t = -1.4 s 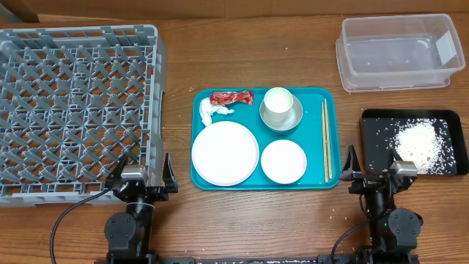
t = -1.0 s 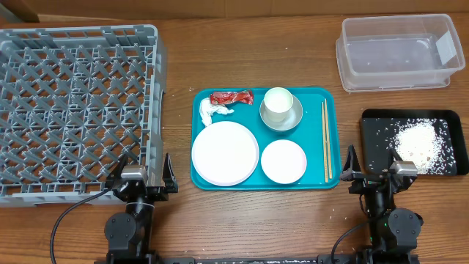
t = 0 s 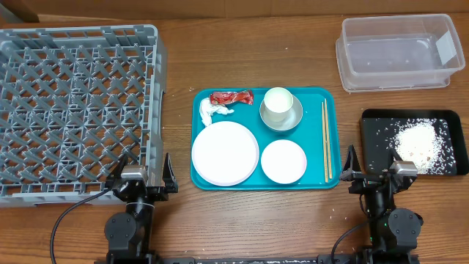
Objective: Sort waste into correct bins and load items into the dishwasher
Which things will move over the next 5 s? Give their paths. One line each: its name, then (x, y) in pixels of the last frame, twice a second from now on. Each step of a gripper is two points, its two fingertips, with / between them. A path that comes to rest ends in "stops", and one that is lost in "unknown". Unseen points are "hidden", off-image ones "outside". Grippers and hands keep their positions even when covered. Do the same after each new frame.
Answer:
robot's left gripper: (127, 157)/(166, 154) (133, 155)/(170, 155) (209, 181)/(211, 197) (194, 174)/(204, 201) (128, 162)/(172, 155) (122, 155)/(173, 146) (161, 127)/(207, 117) (185, 120)/(225, 118) (193, 117)/(228, 117) (207, 106)/(228, 105) (213, 120)/(231, 120)

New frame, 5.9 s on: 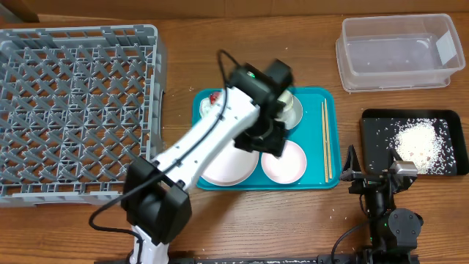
robot's left gripper: (253, 152)/(278, 156) (283, 163)/(307, 172) (285, 168)/(309, 172) (288, 171)/(310, 173) (285, 166)/(305, 168) (289, 166)/(309, 170) (292, 167)/(312, 172) (291, 168)/(311, 172) (292, 168)/(310, 173) (292, 173)/(308, 177) (297, 173)/(298, 173)

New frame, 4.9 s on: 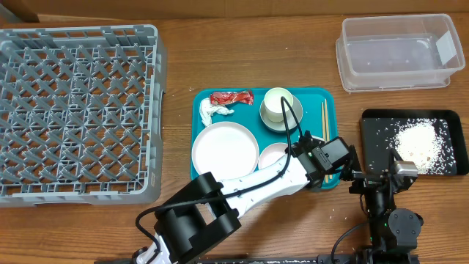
small pale pink bowl: (281, 164) (289, 157) (228, 100) (132, 78) (97, 88) (77, 96) (66, 86) (67, 90) (67, 98) (67, 110) (67, 110)
robot's left gripper: (298, 175)/(299, 175) (312, 164)/(312, 164) (245, 96)/(245, 96) (122, 60)/(122, 60) (85, 81)/(85, 81) (72, 94)/(72, 94) (62, 82)/(62, 82) (69, 85)/(68, 85) (46, 94)/(33, 83) outside (62, 68)/(47, 48)

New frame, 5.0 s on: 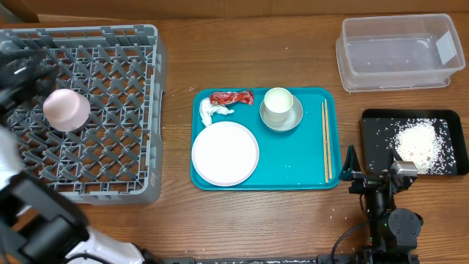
white paper cup: (278, 104) (278, 104) (278, 104) hidden hidden hidden (227, 34) (137, 43) (102, 52) (86, 61) (89, 64)
robot's left gripper: (62, 68)/(47, 48) (220, 79)/(240, 65) (259, 92)/(287, 104) (276, 100)/(292, 114) (277, 106)/(290, 117) (287, 108)/(287, 108) (266, 44)/(266, 44) (122, 36)/(122, 36) (99, 54)/(99, 54) (73, 57)/(73, 57) (72, 57)/(72, 57)

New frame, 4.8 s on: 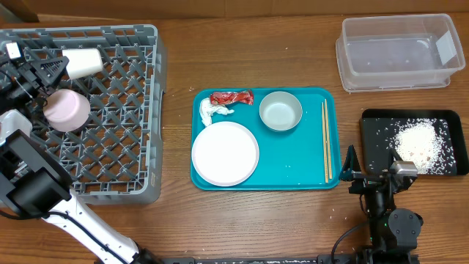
white paper cup: (83, 63) (97, 66) stops
robot's left gripper: (68, 58)/(68, 58) (86, 53)/(85, 52) (76, 43)/(74, 40) (44, 49)/(39, 44) (46, 50)/(37, 41) (27, 30)/(18, 20) (17, 23)/(49, 55) (16, 16)/outside (40, 78)/(11, 39) (48, 72)/(63, 58) (73, 68)/(84, 65)

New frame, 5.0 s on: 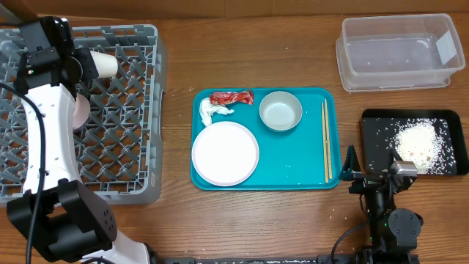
white paper cup: (97, 65) (97, 64) (89, 62) (47, 54) (64, 56) (81, 58) (92, 60) (81, 64) (79, 76) stops
robot's left gripper: (73, 68)/(84, 65) (89, 70)/(103, 66) (96, 63)/(97, 63) (43, 53)/(43, 52) (66, 55)/(66, 55) (83, 51)/(83, 51) (81, 63)/(81, 63) (65, 69)/(65, 69) (42, 79)/(32, 67) (28, 40)/(28, 40) (110, 6)/(110, 4)

